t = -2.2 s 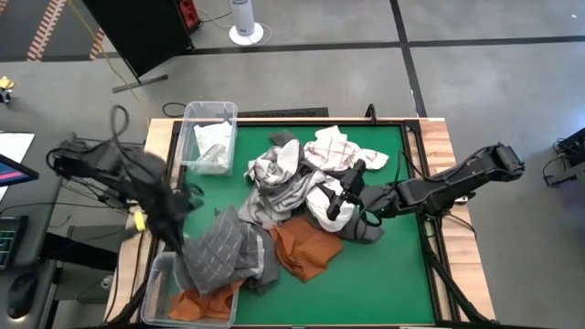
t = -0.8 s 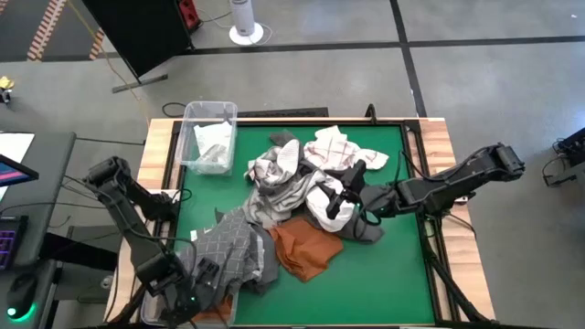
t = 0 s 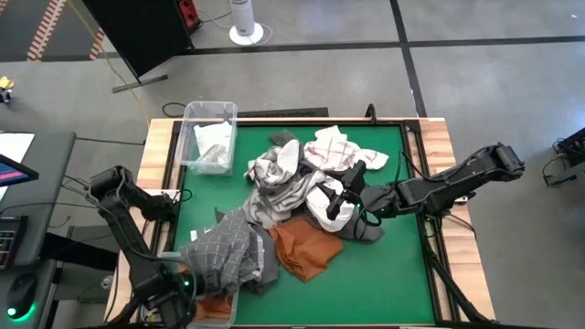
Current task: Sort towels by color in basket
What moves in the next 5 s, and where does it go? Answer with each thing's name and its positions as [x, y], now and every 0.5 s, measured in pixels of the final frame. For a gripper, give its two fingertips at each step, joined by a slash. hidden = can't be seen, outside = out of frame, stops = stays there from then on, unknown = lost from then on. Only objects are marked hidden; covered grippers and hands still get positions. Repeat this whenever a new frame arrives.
robot's left gripper: [203, 285]/[203, 285] [205, 283]/[205, 283] [204, 289]/[204, 289] [209, 288]/[205, 289] [208, 285]/[196, 291] [223, 259]/[213, 268] [251, 229]/[246, 243] [246, 239]/[245, 252] [245, 246]/[244, 257] [245, 246]/[245, 246] [232, 243]/[232, 243]

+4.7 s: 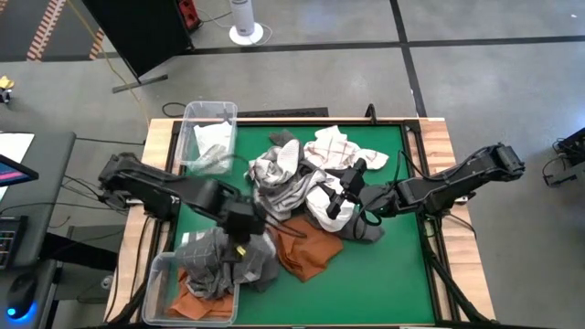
robot's left gripper: [249, 239]/[249, 239] [205, 254]/[205, 254] [216, 230]/[216, 235] [231, 233]/[229, 250] [250, 231]/[250, 247] [250, 251]/[248, 265] [251, 258]/[251, 258] [242, 263]/[242, 263] [189, 284]/[189, 284] [187, 283]/[187, 283] [198, 276]/[197, 278]

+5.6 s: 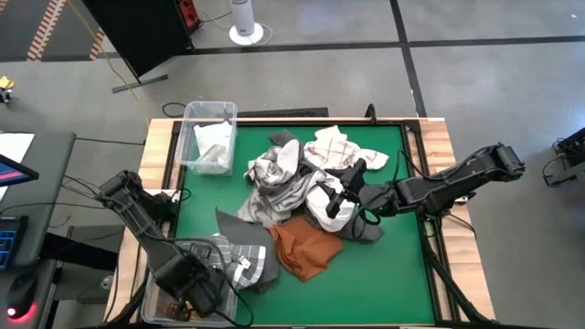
grey checked towel: [215, 272] [211, 272] [211, 272] [213, 268] [214, 264] [211, 257] stops
clear plastic bin: [190, 289] [190, 289] [189, 289] [193, 284] [197, 280] [195, 272] stops
orange towel: [197, 298] [195, 299] [194, 300] [197, 295] [201, 291] [198, 282] stops
robot's left gripper: [193, 280]/[189, 293] [229, 251]/[228, 263] [225, 259]/[224, 270] [225, 260]/[225, 264] [228, 252]/[227, 255] [227, 244]/[226, 247] [226, 238]/[223, 251] [239, 239]/[237, 253] [250, 245]/[248, 258] [246, 249]/[245, 252] [255, 246]/[255, 246]

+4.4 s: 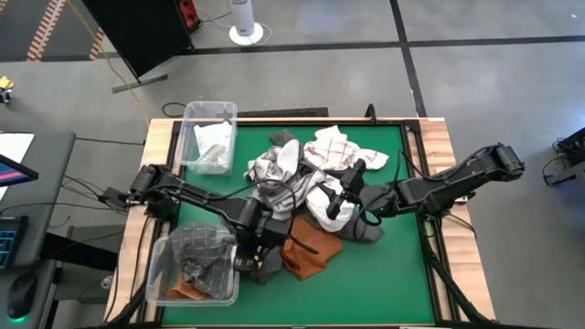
grey checked towel: [208, 256] [210, 256] [208, 257] [203, 260] [200, 260] [199, 260] [198, 260] [197, 262] [197, 266] stops
robot's left gripper: [246, 248]/[245, 254] [254, 248]/[254, 248] [222, 250]/[222, 250] [208, 275]/[208, 275] [199, 269]/[199, 269] [198, 266]/[195, 269] [197, 273]/[190, 284] [202, 237]/[199, 249] [192, 235]/[191, 244] [187, 248]/[187, 249] [205, 269]/[205, 270]

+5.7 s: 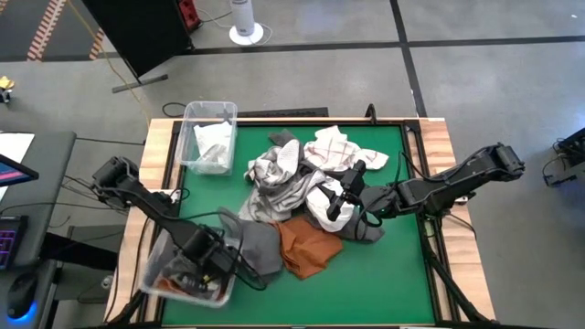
grey checked towel: [194, 271] [197, 271] [200, 271] [200, 271] [202, 273] [211, 277] [213, 280] [208, 283] stops
clear plastic bin: [190, 268] [193, 269] [195, 270] [196, 271] [198, 273] [211, 278] [214, 282] [206, 283] stops
orange towel: [195, 279] [198, 280] [201, 280] [201, 281] [204, 282] [218, 285] [222, 287] [215, 289] stops
robot's left gripper: [209, 266]/[207, 271] [205, 265]/[202, 277] [201, 260]/[196, 272] [209, 231]/[207, 244] [205, 233]/[204, 244] [214, 256]/[215, 259] [201, 247]/[201, 251] [196, 251]/[195, 260] [200, 251]/[198, 266] [203, 270]/[191, 280] [215, 274]/[203, 280]

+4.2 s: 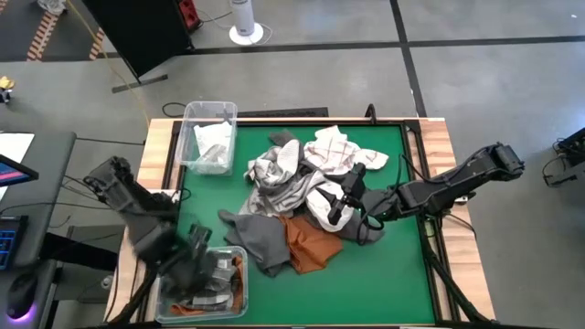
dark grey towel: [324, 201] [324, 201] [324, 201] [324, 201] [324, 201] [324, 201] [324, 201] [324, 201] [324, 201] [316, 196] [305, 190]
robot's left gripper: [199, 260]/[191, 275] [207, 269]/[195, 277] [216, 277]/[204, 282] [220, 284]/[207, 292] [237, 233]/[231, 247] [255, 183]/[255, 191] [269, 186]/[268, 194] [271, 186]/[270, 196] [270, 194]/[269, 203] [268, 189]/[268, 190] [261, 162]/[261, 162]
robot's right gripper: [316, 188]/[324, 176] [316, 184]/[324, 172] [316, 184]/[324, 173] [316, 184]/[324, 173] [304, 184]/[312, 172] [306, 181]/[312, 170] [312, 187]/[317, 175] [318, 189]/[324, 177] [316, 192]/[322, 179] [316, 193]/[322, 180] [308, 188]/[314, 175]

